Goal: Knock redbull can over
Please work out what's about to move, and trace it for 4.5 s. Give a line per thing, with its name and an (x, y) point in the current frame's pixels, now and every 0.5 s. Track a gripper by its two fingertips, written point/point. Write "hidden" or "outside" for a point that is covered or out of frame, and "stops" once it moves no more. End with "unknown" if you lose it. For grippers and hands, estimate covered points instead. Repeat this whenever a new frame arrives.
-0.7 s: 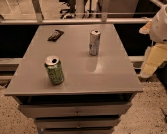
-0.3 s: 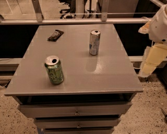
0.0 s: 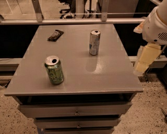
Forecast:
silver and blue Red Bull can: (95, 42) (95, 42) (95, 42) (95, 42) (95, 42) (86, 48) (77, 54) (79, 55) stops
robot gripper with yellow fingers: (137, 73)/(135, 31) (119, 64)/(124, 31) (109, 58)/(118, 32) (101, 55)/(113, 32) (91, 52)/(104, 30) (82, 55)/(94, 33) (73, 59)/(84, 36) (74, 58)/(85, 34) (87, 55)/(97, 31) (104, 52)/(113, 27)

